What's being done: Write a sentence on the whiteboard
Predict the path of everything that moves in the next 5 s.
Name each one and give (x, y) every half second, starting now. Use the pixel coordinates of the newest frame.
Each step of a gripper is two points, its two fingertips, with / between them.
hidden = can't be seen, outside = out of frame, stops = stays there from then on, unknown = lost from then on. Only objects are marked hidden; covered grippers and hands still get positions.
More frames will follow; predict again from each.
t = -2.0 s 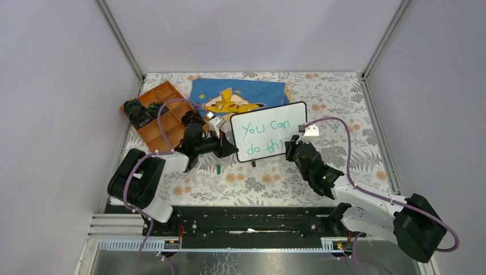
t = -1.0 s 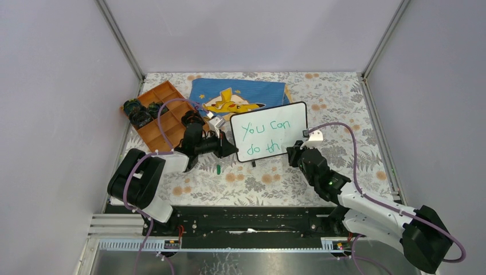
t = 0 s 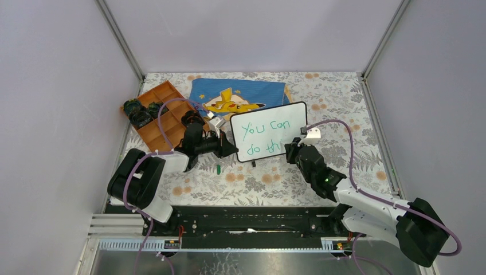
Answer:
white marker pen: (286, 146) (287, 147) (288, 148) (289, 150) (293, 145) (295, 141) (294, 141) (293, 142) (292, 143) stops
robot's right gripper: (287, 144)/(289, 144) (287, 145)/(289, 145) (288, 147)/(290, 147) (289, 149)/(291, 149) (293, 144)/(295, 144) (296, 139)/(297, 140) (293, 140)/(295, 140) (293, 140)/(295, 140) (293, 142)/(295, 142) stops

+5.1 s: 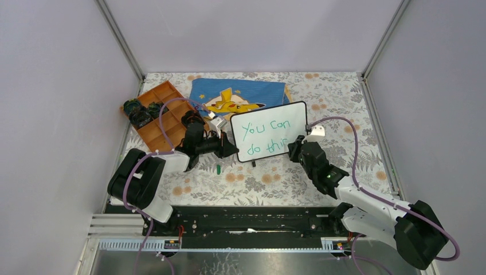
white marker pen: (290, 145) (293, 147) (294, 148) (293, 150) (290, 152) (295, 153) (300, 152) (303, 149) (304, 148) (303, 148) (299, 152)
robot's right gripper: (290, 144)/(292, 145) (294, 146)/(296, 146) (295, 148)/(297, 148) (293, 150)/(295, 150) (290, 151)/(292, 151) (293, 151)/(295, 151) (306, 154)/(308, 154) (307, 151)/(309, 152) (305, 144)/(306, 144) (303, 147)/(305, 147) (299, 152)/(301, 152)

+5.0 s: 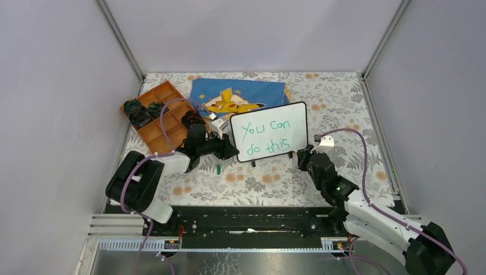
robot's left gripper: (236, 148)/(239, 150) (236, 148)/(239, 150) (236, 148)/(239, 150) (236, 149)/(239, 151) (236, 149)/(239, 151) (235, 149)/(240, 152) (228, 144)/(237, 150) (189, 134)/(205, 127) (192, 151)/(210, 144) (203, 162)/(222, 159) (206, 167)/(222, 166)

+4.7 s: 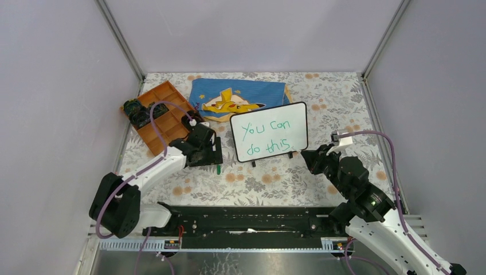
robot's left gripper: (203, 163)/(221, 161) (207, 168)/(222, 167) (210, 169)/(222, 168) (213, 168)/(221, 167) (215, 168)/(222, 167) (216, 168)/(221, 167) (216, 168)/(222, 168) (217, 169)/(222, 168) (217, 170)/(220, 169) (218, 170)/(218, 170) (217, 154)/(217, 154)

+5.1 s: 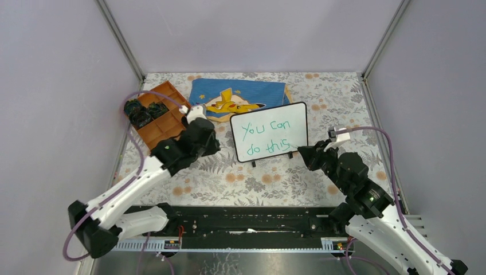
white marker pen: (300, 149) (285, 141) (271, 133) (264, 134) (264, 140) (254, 139) (244, 138) stops
robot's left gripper: (218, 144)/(218, 144) (227, 114)/(227, 114) (224, 108)/(224, 108) (220, 103)/(220, 103) (217, 104)/(217, 104) (217, 104)/(217, 104) (216, 104)/(216, 104) (215, 105)/(215, 105) (216, 106)/(216, 106) stops
robot's right gripper: (299, 147)/(301, 146) (278, 102)/(280, 101) (253, 126)/(256, 124) (267, 134)/(269, 133) (262, 138)/(264, 137) (250, 138)/(252, 136) (243, 137)/(245, 135) stops

